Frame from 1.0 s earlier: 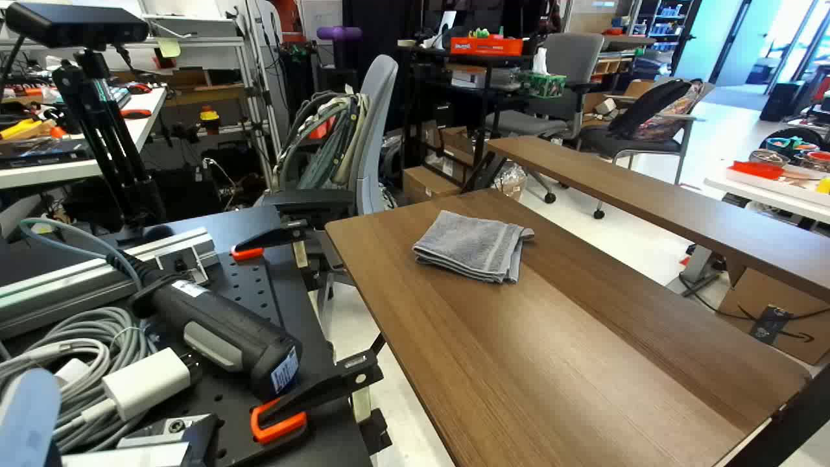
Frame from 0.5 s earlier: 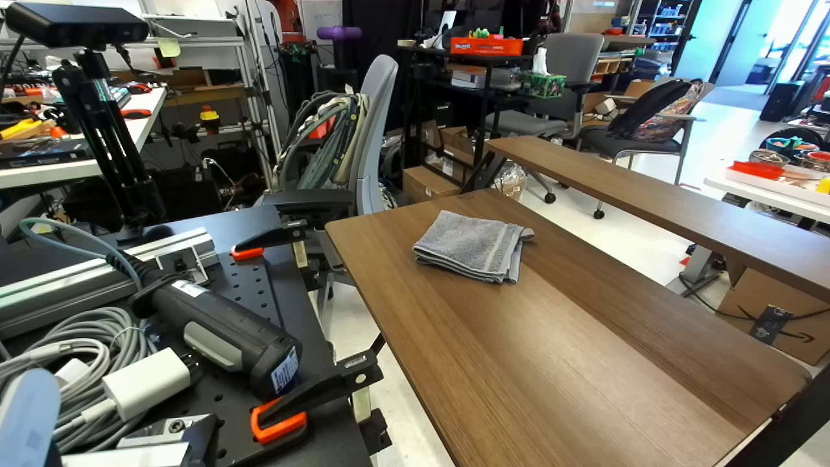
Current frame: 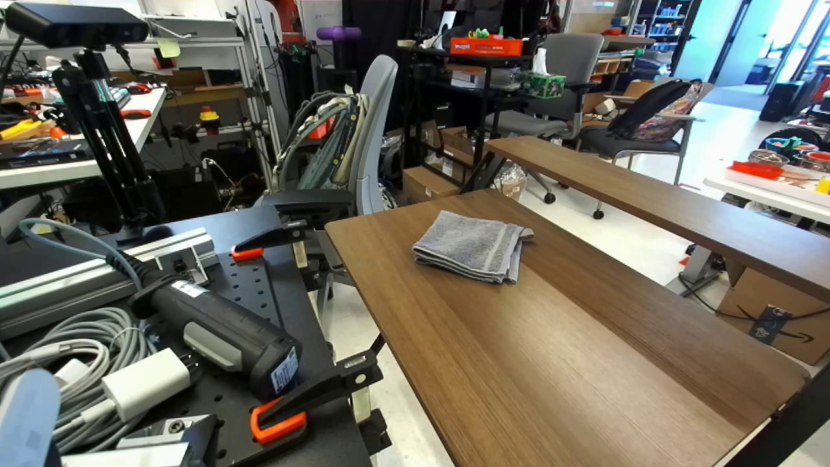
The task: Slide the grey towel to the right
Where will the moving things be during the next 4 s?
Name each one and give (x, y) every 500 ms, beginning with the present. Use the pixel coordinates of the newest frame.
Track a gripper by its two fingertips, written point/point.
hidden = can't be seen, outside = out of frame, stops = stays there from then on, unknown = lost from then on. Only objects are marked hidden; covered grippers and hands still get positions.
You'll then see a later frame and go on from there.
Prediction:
folded grey towel: (472, 246) (472, 246) (472, 246) (472, 246) (472, 246) (473, 247) (482, 252) (524, 275) (568, 306)
robot gripper: outside (425, 66)/(491, 73) (412, 141)/(459, 153) (438, 179)/(474, 198) (444, 211)/(483, 234) (450, 229)/(487, 253) (460, 244)/(497, 269) (498, 263)/(539, 293) (539, 288)/(584, 328)

